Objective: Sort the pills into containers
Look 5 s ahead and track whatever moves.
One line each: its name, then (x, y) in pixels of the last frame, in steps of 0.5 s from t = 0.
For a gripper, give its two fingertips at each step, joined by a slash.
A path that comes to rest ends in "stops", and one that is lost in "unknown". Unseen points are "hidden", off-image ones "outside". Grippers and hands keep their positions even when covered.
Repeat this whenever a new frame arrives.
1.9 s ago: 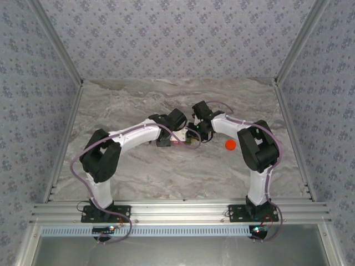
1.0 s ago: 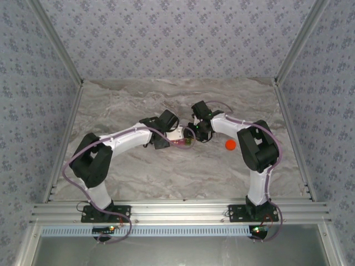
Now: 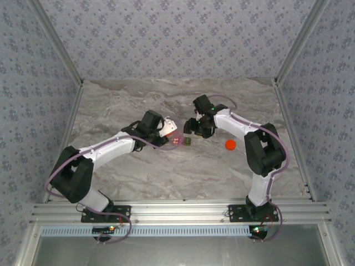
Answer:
orange pill bottle: (164, 135) (168, 122) (172, 109) (173, 104) (174, 103) (176, 109) (182, 118) (186, 122) (186, 124) (187, 127) (187, 129)
orange bottle cap: (230, 145) (230, 145) (230, 145) (230, 145) (230, 145) (220, 114) (207, 101) (197, 110) (195, 117) (196, 120) (196, 122)
robot's left gripper: (161, 130)/(166, 138) (165, 121)/(171, 128) (170, 109)/(177, 115) (172, 102)/(178, 109) (173, 103)/(179, 109) (175, 109)/(181, 116) (185, 117)/(189, 126) (186, 119)/(190, 128) (187, 121)/(190, 130) (187, 124)/(190, 133) (187, 126)/(190, 136)
robot's right gripper: (187, 132)/(197, 135) (214, 130)/(227, 134) (227, 139)/(241, 143) (226, 143)/(238, 145) (226, 144)/(235, 146) (217, 112)/(226, 114) (201, 96)/(209, 98) (194, 113)/(201, 113) (192, 118)/(200, 117) (193, 120)/(200, 119) (193, 124)/(200, 122)

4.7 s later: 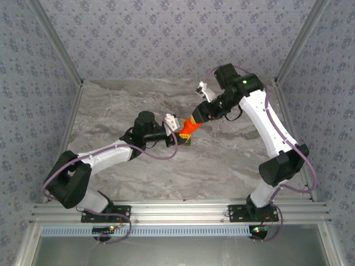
orange pill bottle: (187, 129) (187, 130) (187, 130) (186, 129) (184, 127) (184, 124) (184, 122) stops
orange bottle cap: (196, 121) (196, 123) (195, 123) (192, 123) (190, 120) (190, 118) (190, 116) stops
robot's left gripper: (187, 125)/(190, 135) (187, 126)/(190, 136) (186, 127)/(189, 137) (184, 127)/(187, 137) (180, 123)/(184, 133) (182, 120)/(186, 130) (184, 117)/(188, 127) stops
robot's right gripper: (193, 122)/(200, 120) (194, 124)/(201, 123) (193, 125)/(199, 123) (189, 126)/(196, 126) (184, 119)/(191, 124) (192, 107)/(202, 115) (191, 118)/(202, 115) (187, 117)/(197, 114) (188, 117)/(195, 116) (185, 116)/(194, 119) (198, 108)/(210, 110)

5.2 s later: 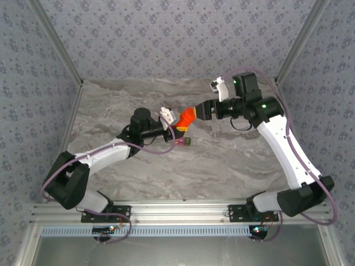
robot's right gripper: (195, 112)/(206, 110) (187, 113)/(197, 109) (186, 115)/(196, 111) (187, 116)/(193, 114) (182, 114)/(190, 118) (195, 104)/(207, 109) (186, 110)/(197, 106) (186, 115)/(196, 110) (187, 114)/(198, 109) (186, 115)/(194, 112) (185, 116)/(193, 116)

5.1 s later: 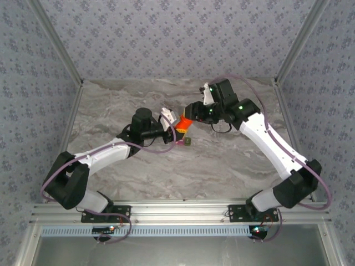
robot's right gripper: (185, 115)/(193, 117) (186, 105)/(200, 110) (188, 107)/(200, 104) (186, 115)/(197, 110) (186, 115)/(192, 114) (183, 107)/(196, 114) (185, 108)/(197, 105) (187, 116)/(194, 112) (183, 115)/(193, 118) (194, 100)/(207, 101) (186, 116)/(197, 111)

